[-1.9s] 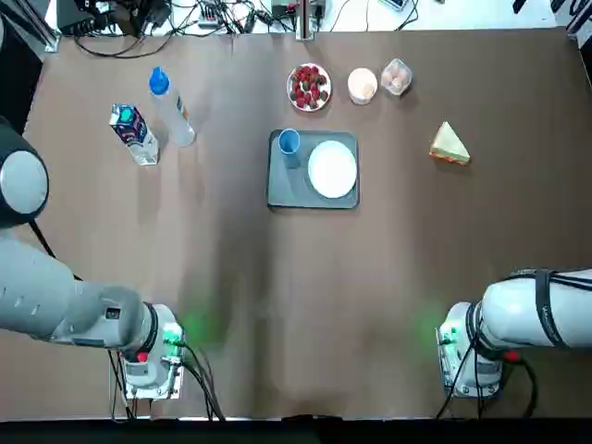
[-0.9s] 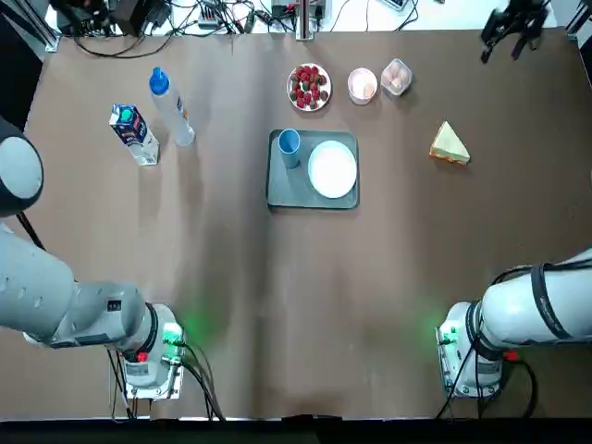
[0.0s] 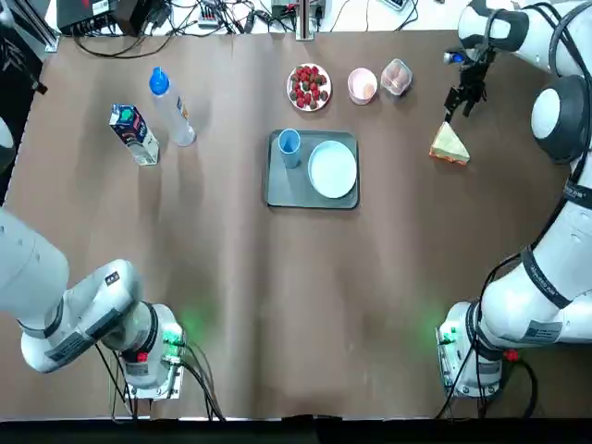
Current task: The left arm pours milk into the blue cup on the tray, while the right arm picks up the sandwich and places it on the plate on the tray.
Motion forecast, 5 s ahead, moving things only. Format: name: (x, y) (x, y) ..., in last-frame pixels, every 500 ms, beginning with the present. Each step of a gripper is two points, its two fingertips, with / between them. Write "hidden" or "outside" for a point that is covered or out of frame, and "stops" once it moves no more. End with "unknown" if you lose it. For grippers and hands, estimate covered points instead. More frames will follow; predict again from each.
triangular sandwich: (450, 145) (450, 145) (448, 147) (435, 144) (401, 132) (356, 141) (335, 159) (332, 165) stops
left gripper: (43, 92)/(37, 81) (66, 121)/(61, 101) (83, 116)/(80, 96) (97, 117)/(97, 95) (106, 135)/(107, 109) (114, 145)/(115, 114) (121, 146)/(120, 112) (128, 145)/(125, 110) (129, 148)/(127, 113) (131, 149)/(131, 116) (137, 149)/(137, 119)
right gripper: (447, 121)/(465, 116) (447, 137)/(462, 131) (446, 147)/(456, 139) (436, 141)/(442, 134) (401, 127)/(406, 121) (357, 136)/(361, 130) (337, 154)/(341, 148) (332, 155)/(345, 154) (364, 109)/(386, 113) (403, 67)/(429, 72) (434, 42)/(464, 44)

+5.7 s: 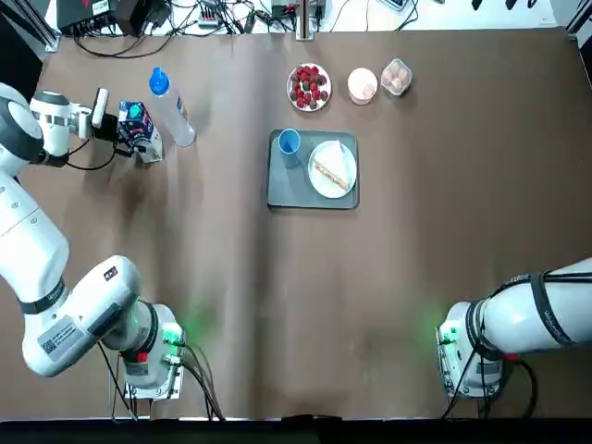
blue and white milk carton: (141, 132) (133, 103) (125, 74) (135, 54) (178, 52) (229, 87) (242, 107) (251, 119) (256, 117) stops
left gripper: (145, 150)/(144, 123) (138, 121)/(139, 95) (131, 93)/(135, 68) (138, 73)/(145, 48) (172, 70)/(184, 45) (219, 99)/(227, 76) (233, 120)/(240, 96) (244, 131)/(249, 107) (249, 129)/(255, 105) stops
right gripper: (475, 9)/(510, 8) (479, 13)/(514, 11) (483, 16)/(518, 14) (486, 20)/(521, 17) stops

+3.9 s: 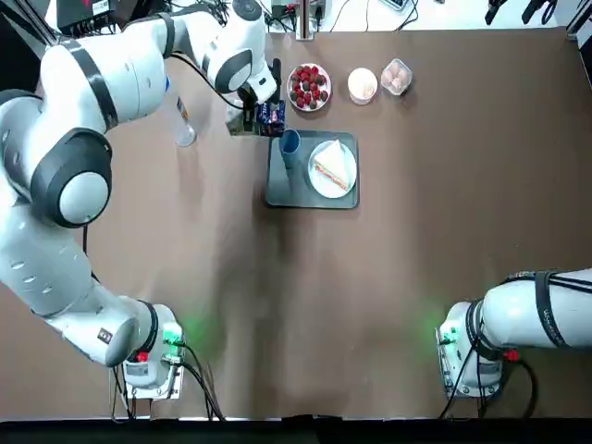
blue and white milk carton: (255, 117) (257, 117) (259, 116) (228, 88) (193, 57) (140, 44) (109, 61) (123, 104) (133, 128) (134, 135) (135, 135)
left gripper: (249, 130)/(254, 105) (251, 129)/(256, 105) (252, 128)/(258, 104) (222, 101)/(230, 77) (187, 70)/(197, 45) (133, 59)/(146, 36) (105, 80)/(117, 56) (126, 123)/(130, 98) (136, 147)/(138, 121) (137, 155)/(138, 127) (133, 160)/(133, 125)

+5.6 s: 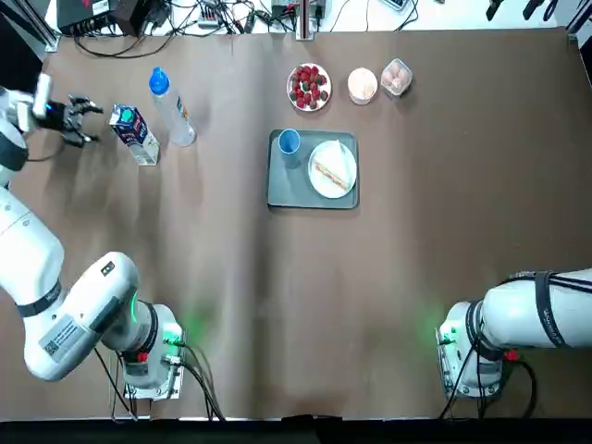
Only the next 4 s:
left gripper: (99, 140)/(103, 111) (86, 89)/(90, 67) (123, 60)/(129, 42) (132, 53)/(146, 44) (136, 49)/(160, 49) (130, 43)/(161, 49) (109, 39)/(144, 41) (105, 45)/(141, 43) (115, 53)/(150, 48)
right gripper: (489, 20)/(526, 19) (489, 20)/(526, 19) (489, 20)/(526, 19) (495, 21)/(532, 21) (502, 21)/(539, 22) (506, 22)/(544, 23) (510, 17)/(548, 19) (515, 9)/(554, 12) (514, 14)/(552, 16)

